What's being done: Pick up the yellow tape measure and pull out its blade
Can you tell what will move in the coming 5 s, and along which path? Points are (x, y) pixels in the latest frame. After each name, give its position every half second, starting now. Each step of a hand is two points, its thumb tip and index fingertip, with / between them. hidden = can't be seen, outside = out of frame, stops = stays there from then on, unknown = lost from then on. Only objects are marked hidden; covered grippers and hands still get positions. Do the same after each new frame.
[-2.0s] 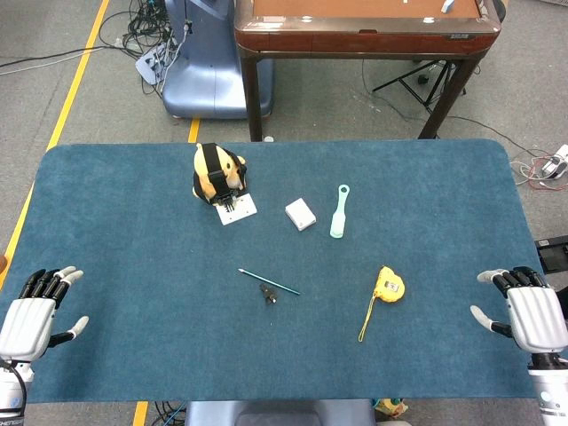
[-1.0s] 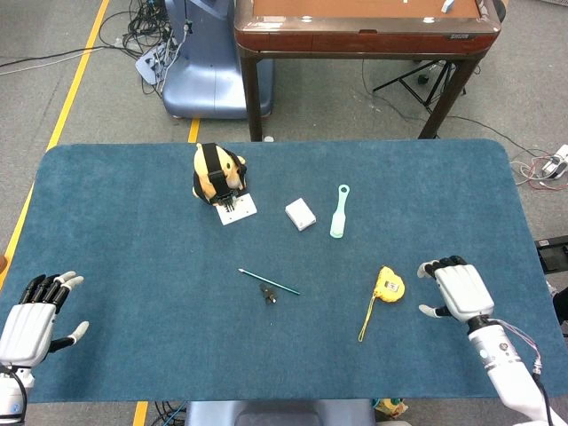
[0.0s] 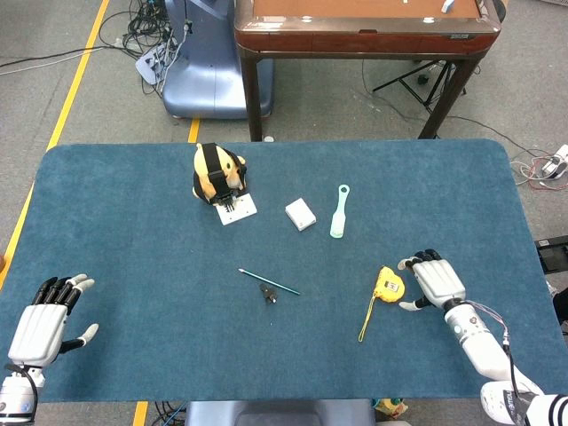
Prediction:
yellow tape measure: (389, 286) (389, 286) (378, 291) (376, 293) (375, 291) (381, 287) (385, 286) (385, 290) (385, 290) (383, 291) (357, 279)
left robot hand: (97, 326)/(93, 281) (98, 327)/(95, 282) (94, 329)/(90, 284) (91, 332)/(86, 287) (87, 334)/(81, 289) (90, 334)/(83, 289) (92, 335)/(86, 289) (91, 336)/(85, 292) (89, 336)/(83, 291) (93, 333)/(87, 289) (122, 308)/(119, 265)
right robot hand: (400, 304)/(399, 267) (397, 308)/(396, 269) (373, 315)/(367, 275) (369, 312)/(361, 271) (363, 304)/(359, 264) (380, 302)/(378, 260) (389, 302)/(382, 260) (394, 310)/(383, 270) (392, 309)/(382, 269) (386, 306)/(379, 270) (359, 294)/(353, 259)

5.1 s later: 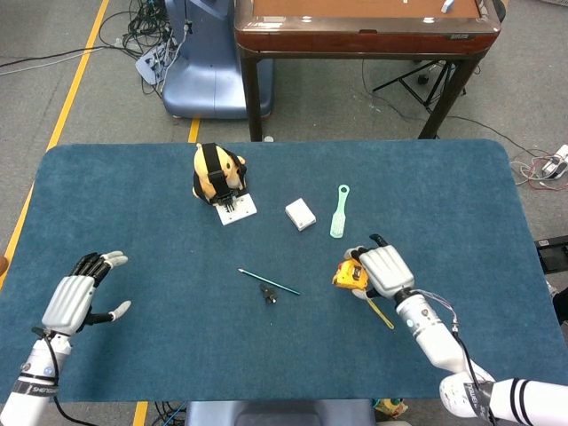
yellow tape measure: (351, 276) (320, 262) (286, 266) (265, 266) (257, 264) (249, 266) stops
left robot hand: (130, 303)/(126, 259) (185, 282)/(177, 229) (208, 278)/(198, 223) (220, 275)/(208, 222) (228, 275)/(215, 224) (232, 275)/(217, 226) (231, 275)/(216, 227) (228, 274)/(212, 227) (226, 272)/(208, 226) (218, 266)/(198, 221) (207, 262)/(193, 224)
right robot hand: (353, 291)/(346, 256) (324, 278)/(316, 241) (289, 281)/(282, 243) (268, 281)/(264, 243) (259, 279)/(257, 241) (250, 282)/(249, 243) (245, 284)/(243, 245) (245, 284)/(243, 246) (246, 283)/(245, 245) stops

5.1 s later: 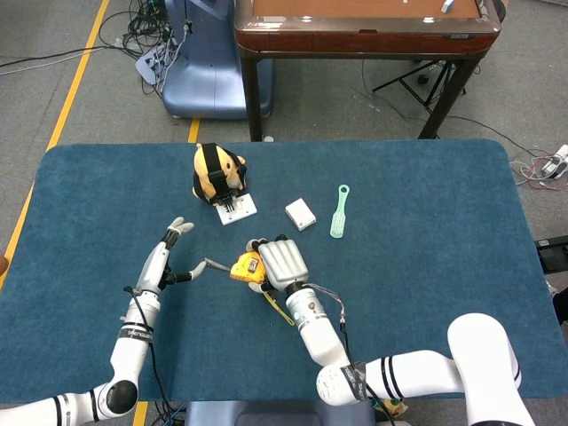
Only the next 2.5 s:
yellow tape measure: (248, 268) (250, 266) (252, 265) (263, 267) (291, 270) (324, 280)
left robot hand: (205, 262)/(193, 225) (201, 259)/(201, 251) (199, 257)/(201, 255) (183, 252)/(187, 248) (157, 245)/(162, 241) (142, 246)/(146, 241)
right robot hand: (250, 284)/(248, 246) (252, 282)/(250, 244) (253, 280)/(252, 243) (263, 282)/(262, 244) (292, 286)/(290, 248) (325, 296)/(321, 258)

